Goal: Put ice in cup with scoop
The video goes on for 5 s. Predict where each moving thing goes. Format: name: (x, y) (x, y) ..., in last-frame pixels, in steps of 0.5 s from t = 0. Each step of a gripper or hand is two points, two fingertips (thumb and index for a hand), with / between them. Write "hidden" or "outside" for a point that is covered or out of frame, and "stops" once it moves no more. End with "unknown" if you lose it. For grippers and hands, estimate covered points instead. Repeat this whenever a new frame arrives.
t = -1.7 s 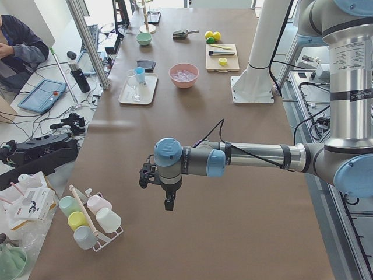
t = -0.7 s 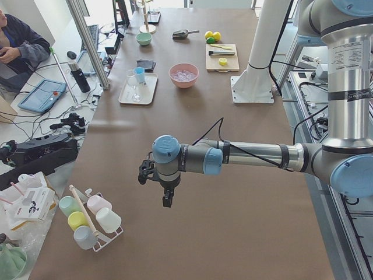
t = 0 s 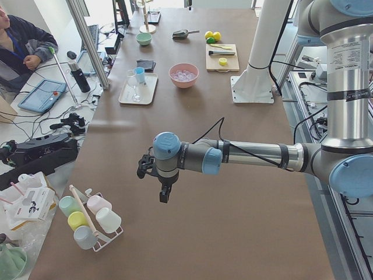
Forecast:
metal scoop: (183, 34) (183, 34) (183, 34) (183, 34) (183, 34) (183, 34) (183, 33) (181, 28) (176, 28) (177, 29) (181, 30)
human hand on the left: (25, 60)/(27, 66) (26, 60)/(28, 67) (26, 60)/(29, 68) (26, 60)/(29, 68) (26, 60)/(29, 68) (26, 60)/(29, 68) (26, 60)/(28, 67) (24, 58)/(26, 66) (12, 50)/(10, 56) outside outside
robot's left gripper: (166, 199)/(172, 179) (166, 195)/(172, 176) (164, 170)/(173, 153) (163, 136)/(175, 124) (178, 112)/(192, 105) (188, 107)/(202, 103) (184, 100)/(197, 98) (180, 94)/(193, 93) (179, 93)/(192, 92) (177, 93)/(190, 92) (178, 90)/(191, 89)
robot's right gripper: (190, 13)/(189, 9) (188, 21)/(187, 18) (190, 28)/(189, 25) (193, 33)/(192, 29) (196, 36)/(195, 32) (195, 37)/(195, 35) (195, 36)/(195, 35) (195, 31)/(194, 30) (188, 28)/(186, 27) (185, 26)/(183, 25) (186, 22)/(183, 22)

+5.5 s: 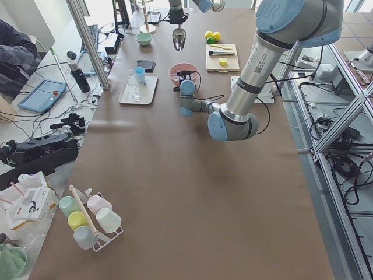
metal scoop: (179, 37) (181, 44) (182, 50) (182, 54) (182, 58) (180, 61) (179, 63) (179, 63) (180, 63) (180, 62) (179, 58)
robot's right gripper: (183, 26)/(180, 26) (183, 30)/(180, 30) (182, 36)/(180, 37) (183, 40)/(180, 40) (183, 43)/(180, 44) (182, 48)/(179, 48) (181, 53)/(178, 54) (183, 55)/(180, 54) (183, 59)/(180, 59) (184, 59)/(181, 59) (186, 58)/(183, 57)

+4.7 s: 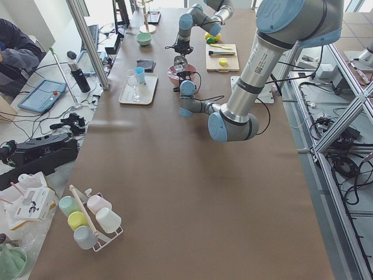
metal scoop: (181, 62) (177, 55) (173, 48) (163, 37) (156, 35) (153, 40) (150, 46) (147, 50) (144, 53) (146, 54) (148, 54)
robot's left gripper: (178, 90)/(190, 88) (178, 90)/(190, 88) (178, 90)/(190, 89) (177, 92)/(189, 91) (177, 97)/(190, 95) (174, 106)/(186, 101) (167, 114)/(179, 109) (167, 119)/(179, 113) (161, 143)/(172, 133) (161, 174)/(167, 158) (166, 198)/(167, 178)
robot's right gripper: (185, 58)/(182, 57) (186, 57)/(184, 57) (182, 50)/(179, 49) (174, 37)/(172, 36) (169, 33)/(167, 32) (167, 35)/(165, 34) (167, 42)/(165, 41) (162, 46)/(161, 45) (160, 47)/(158, 45) (160, 46)/(159, 45) (162, 44)/(160, 44)

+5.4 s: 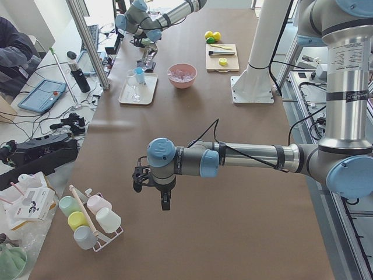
metal scoop: (150, 54) (148, 50) (146, 45) (146, 38) (146, 30) (152, 22) (163, 15) (173, 10) (179, 17) (180, 22) (180, 26)
human hand on the left: outside outside outside outside (1, 48)/(0, 56) (7, 51)/(7, 59) (18, 57)/(19, 64) (26, 62)/(29, 69) stops
robot's right gripper: (162, 41)/(160, 40) (162, 40)/(160, 39) (159, 35)/(157, 35) (158, 34)/(156, 34) (158, 27)/(156, 26) (168, 18)/(167, 17) (178, 16)/(177, 15) (189, 17)/(189, 16) (192, 23)/(192, 22) (192, 28)/(193, 28) (192, 33)/(192, 33)

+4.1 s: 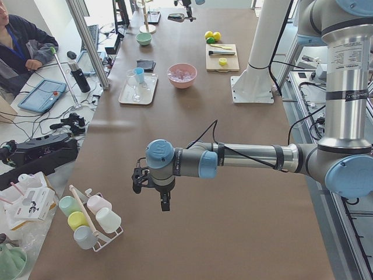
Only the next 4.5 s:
metal scoop: (180, 17) (180, 22) (180, 27) (181, 31) stops
robot's right gripper: (192, 24)/(192, 23) (192, 29)/(192, 28) (192, 34)/(192, 33) (192, 35)/(193, 34) (189, 34)/(190, 31) (180, 17)/(181, 13) outside outside (191, 0)/outside (191, 1)/outside

